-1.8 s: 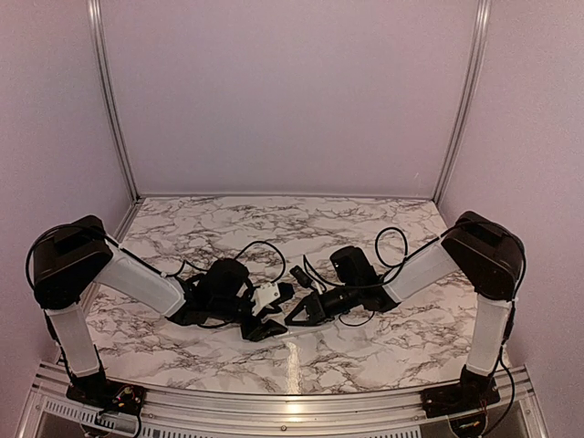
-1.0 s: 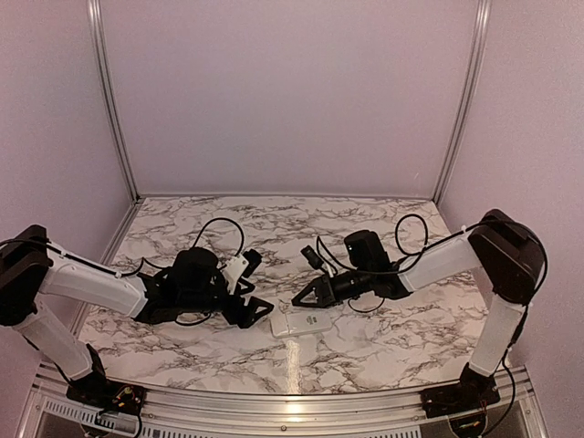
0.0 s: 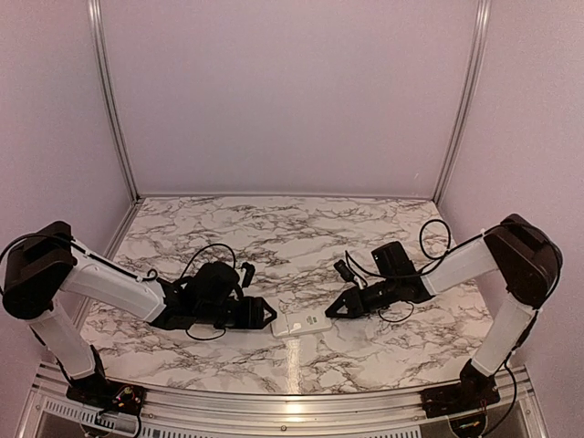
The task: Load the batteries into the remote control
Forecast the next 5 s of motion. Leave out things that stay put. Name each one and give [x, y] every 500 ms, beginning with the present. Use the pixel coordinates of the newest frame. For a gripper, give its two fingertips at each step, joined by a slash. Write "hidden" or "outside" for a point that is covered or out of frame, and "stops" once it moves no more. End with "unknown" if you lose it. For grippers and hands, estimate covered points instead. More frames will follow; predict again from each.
robot's left gripper: [257, 316]/[276, 315] [268, 322]/[285, 321] [267, 320]/[280, 320] [266, 319]/[281, 319] [258, 316]/[276, 316] [259, 318]/[269, 318] [266, 321]/[272, 321] [268, 319]/[273, 319] [258, 323]/[274, 323] [258, 287]/[284, 306] [283, 300]/[290, 331]
robot's right gripper: [326, 314]/[331, 314] [323, 322]/[327, 321] [322, 323]/[326, 322] [321, 323]/[326, 322] [322, 323]/[326, 322] [322, 323]/[326, 322] [322, 324]/[325, 324] [323, 326]/[324, 326] [325, 320]/[328, 321] [330, 286]/[338, 285] [353, 251]/[367, 244]

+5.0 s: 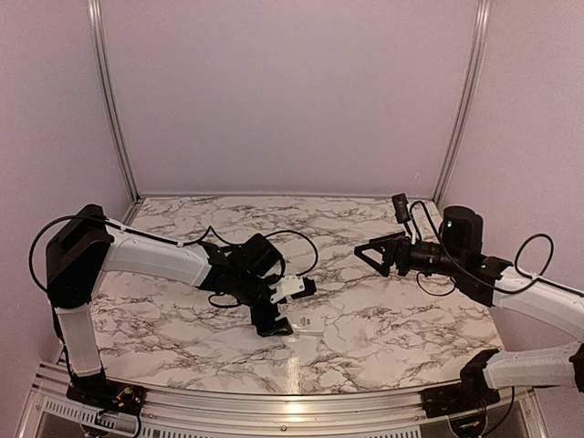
white remote control: [295, 324] [294, 325] [293, 320] [315, 267] [320, 257] [326, 261] [324, 259] [315, 260] [305, 258] [282, 257] [272, 271]
robot's left gripper: [284, 302]/[290, 333] [294, 315]/[294, 334] [295, 315]/[295, 334] [316, 258]/[312, 281] [323, 255]/[317, 275] [325, 256]/[321, 274] [301, 232]/[308, 257] [307, 245]/[324, 267] [317, 257]/[325, 266] [287, 257]/[291, 259] [265, 274]/[267, 273]
robot's right gripper: [356, 250]/[370, 244] [367, 247]/[380, 240] [368, 261]/[378, 250] [364, 270]/[358, 242] [333, 271]/[325, 239] [318, 249]/[318, 232] [315, 242]/[322, 232] [315, 244]/[329, 242] [315, 243]/[329, 242] [323, 224]/[346, 228] [331, 229]/[354, 231]

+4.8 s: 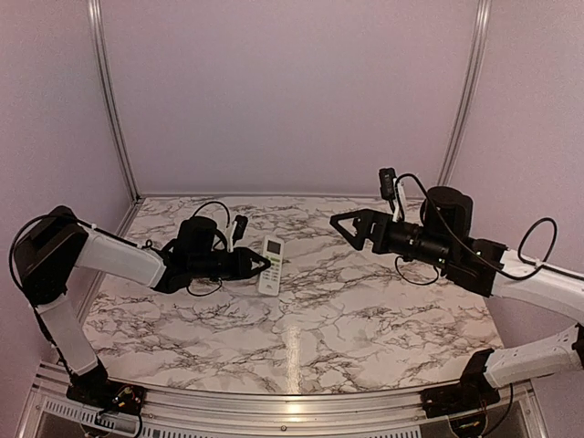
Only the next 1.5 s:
white remote control: [271, 266] [274, 282] stops
robot's left gripper: [265, 264]/[269, 264] [270, 284]/[272, 282] [267, 284]/[276, 278] [241, 266]/[268, 259]
robot's right gripper: [332, 220]/[354, 223] [329, 236]/[351, 238] stops

